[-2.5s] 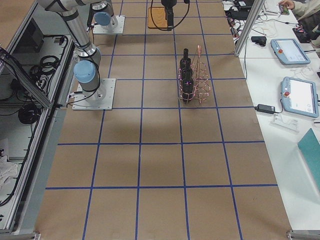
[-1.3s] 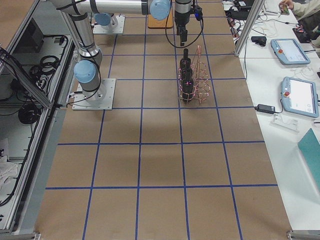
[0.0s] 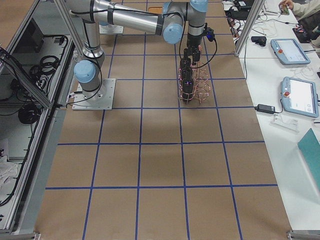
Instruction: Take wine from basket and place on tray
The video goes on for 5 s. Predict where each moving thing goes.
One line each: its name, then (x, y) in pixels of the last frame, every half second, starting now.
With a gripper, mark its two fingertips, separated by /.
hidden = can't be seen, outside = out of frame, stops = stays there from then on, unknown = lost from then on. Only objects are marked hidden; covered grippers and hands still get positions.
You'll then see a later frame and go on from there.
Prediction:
dark wine bottle: (186, 76) (186, 76) (186, 76) (186, 76) (187, 76) (188, 76) (188, 67) (184, 53) (171, 34) (167, 27) (166, 33)
robot's right gripper: (190, 55)/(194, 65) (190, 60)/(193, 69) (190, 59)/(193, 68) (189, 60)/(191, 69) (186, 62)/(187, 69) (189, 64)/(190, 67) (191, 57)/(192, 61) (183, 36)/(184, 39) (168, 14)/(168, 17) (167, 12)/(166, 14) (165, 19)/(165, 22)

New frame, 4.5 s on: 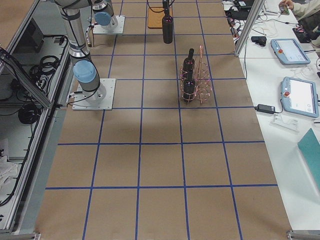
dark wine bottle: (167, 26) (166, 32) (166, 34) (166, 35) (166, 36) (166, 36) (166, 36) (166, 36) (166, 36) (166, 36) (166, 32)
robot's left gripper: outside outside outside outside outside outside (164, 3)/(165, 10) (168, 5)/(168, 12) (167, 11)/(169, 18) (166, 17)/(167, 24) (166, 21)/(166, 24)
robot's right gripper: (167, 11)/(166, 14) (166, 18)/(165, 21) (164, 23)/(164, 26) (169, 15)/(169, 21) (171, 12)/(173, 22) (168, 19)/(171, 29) (168, 24)/(171, 34) stops

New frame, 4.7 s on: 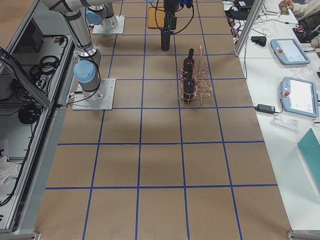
dark wine bottle: (166, 36) (167, 28) (167, 21) (164, 15) (160, 9) (158, 5) (158, 7) stops
robot's left gripper: (166, 20)/(167, 25) (167, 18)/(167, 20) (169, 4)/(169, 6) outside outside outside outside outside outside outside outside

